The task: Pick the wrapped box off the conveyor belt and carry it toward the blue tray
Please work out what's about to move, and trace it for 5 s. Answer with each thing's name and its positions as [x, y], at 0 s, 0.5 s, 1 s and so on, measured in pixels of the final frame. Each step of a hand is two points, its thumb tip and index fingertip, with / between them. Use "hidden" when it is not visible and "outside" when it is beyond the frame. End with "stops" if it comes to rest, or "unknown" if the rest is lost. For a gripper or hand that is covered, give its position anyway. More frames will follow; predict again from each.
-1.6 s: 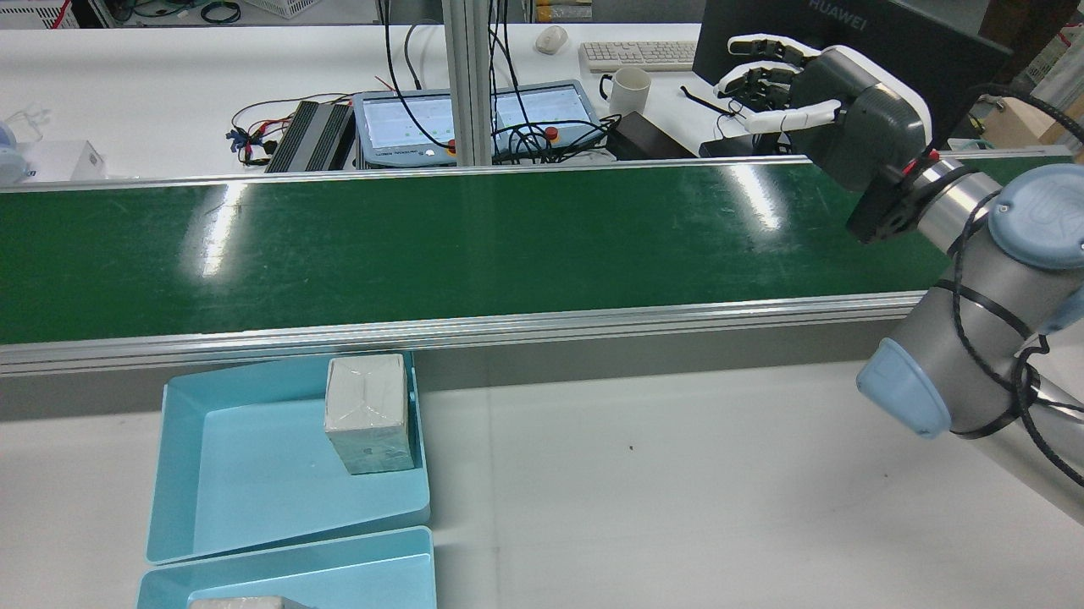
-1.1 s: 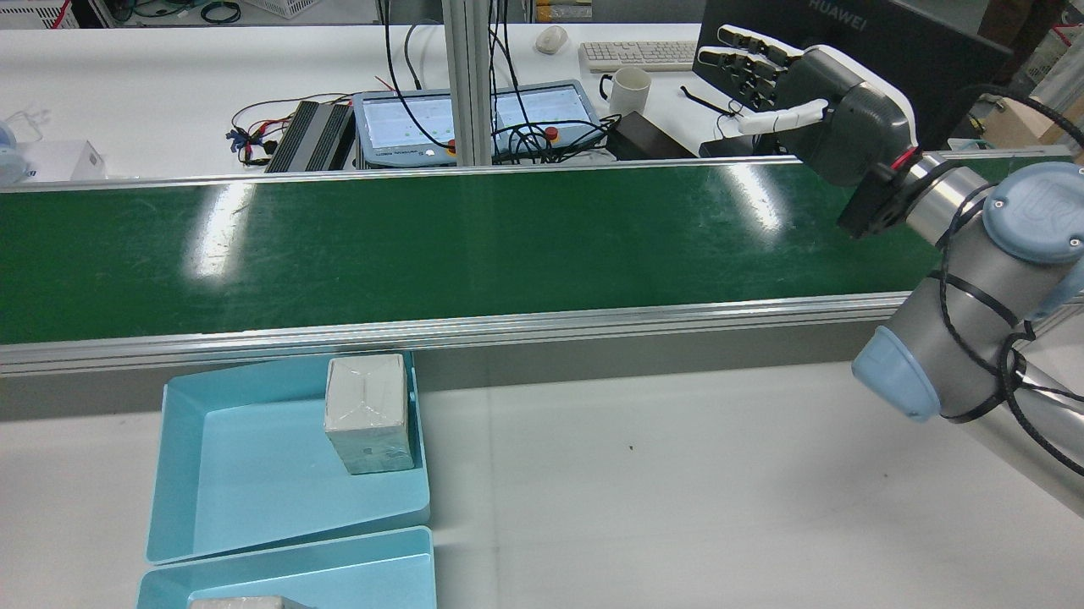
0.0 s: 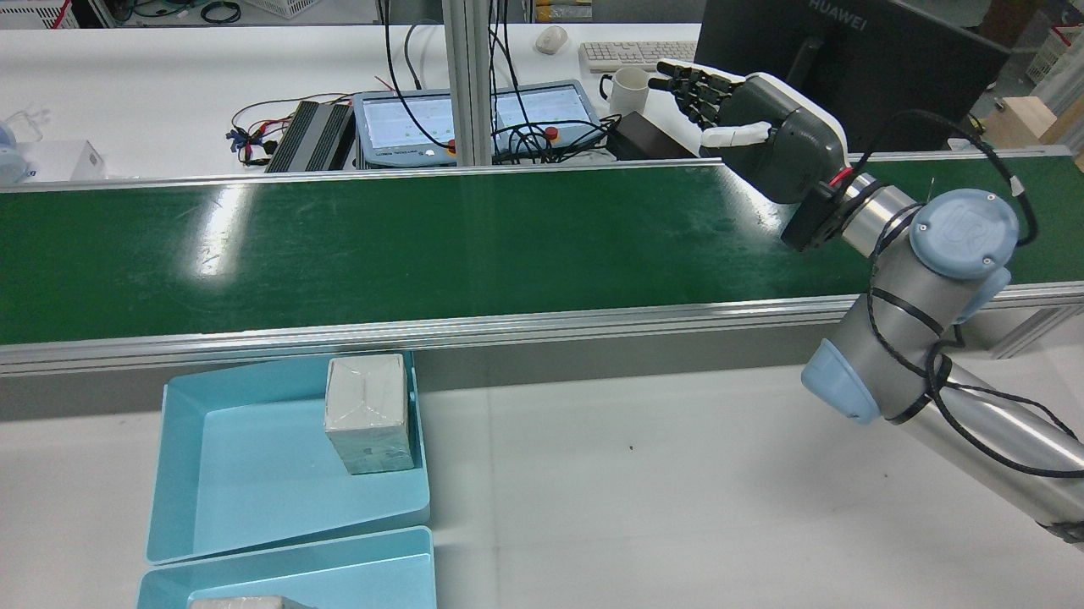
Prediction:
wrapped white box: hidden hidden hidden hidden [8, 231] [15, 215] [32, 204] [56, 202] [83, 199] [117, 197] [151, 196]
five-fingered robot hand: [703, 139]/[659, 64] [699, 136]/[657, 59] [695, 133]/[655, 55] [701, 135]/[664, 56] [715, 139]/[681, 62] [714, 137]/[680, 61] [706, 140]/[674, 63] [686, 138]/[657, 63] [669, 138]/[642, 65] [660, 143]/[633, 73] [662, 145]/[631, 76]

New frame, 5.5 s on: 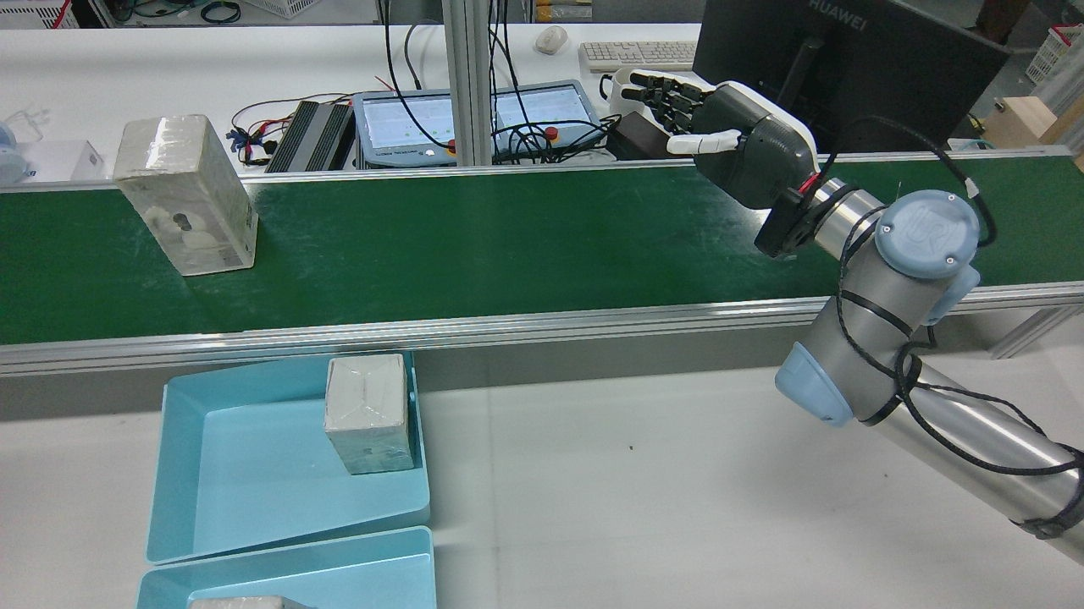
wrapped white box: [186, 195] [220, 193] [255, 191] [291, 189] [324, 189] [358, 187] [392, 186] [424, 185] [457, 183] [490, 181] [521, 180]
five-fingered robot hand: [669, 145]/[632, 76] [665, 155]/[628, 88] [663, 163]/[626, 95] [654, 166]/[619, 96] [640, 176]/[605, 107] [634, 180]/[600, 112] [634, 180]/[600, 113] [637, 179]/[601, 112] [627, 185]/[600, 114] [619, 200]/[597, 119] [602, 200]/[580, 117]

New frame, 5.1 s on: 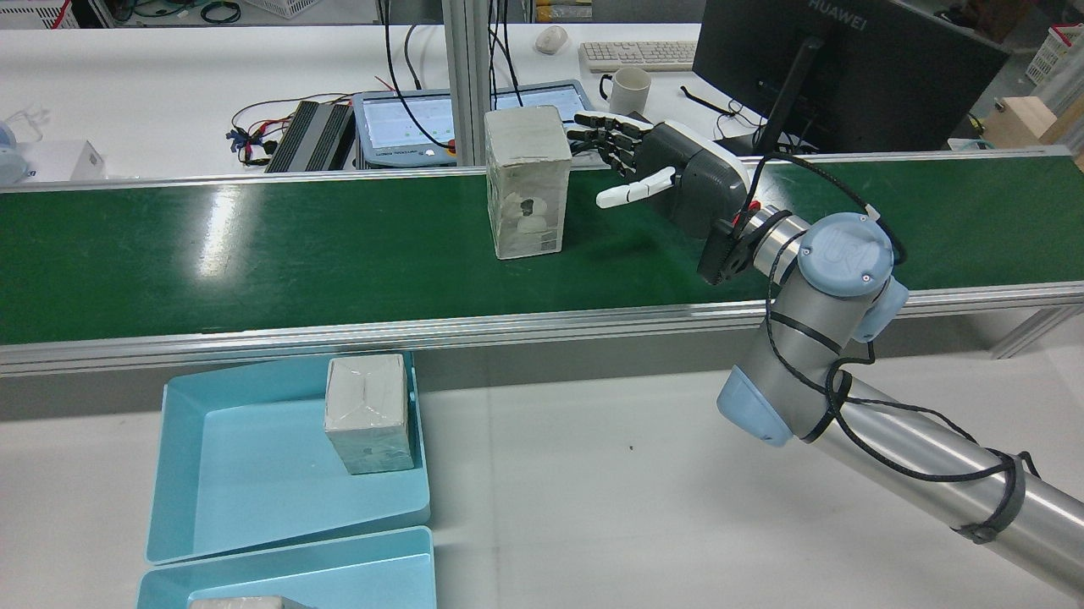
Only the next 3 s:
wrapped white box: [527, 179] [558, 179] [509, 211] [458, 243] [406, 281] [350, 364] [293, 447]
five-fingered robot hand: [598, 200]/[576, 117] [568, 201]/[559, 125] [509, 212]/[502, 142] [450, 222]/[444, 159] [393, 243]/[388, 180] [355, 336]/[349, 227] [316, 430]/[309, 274]

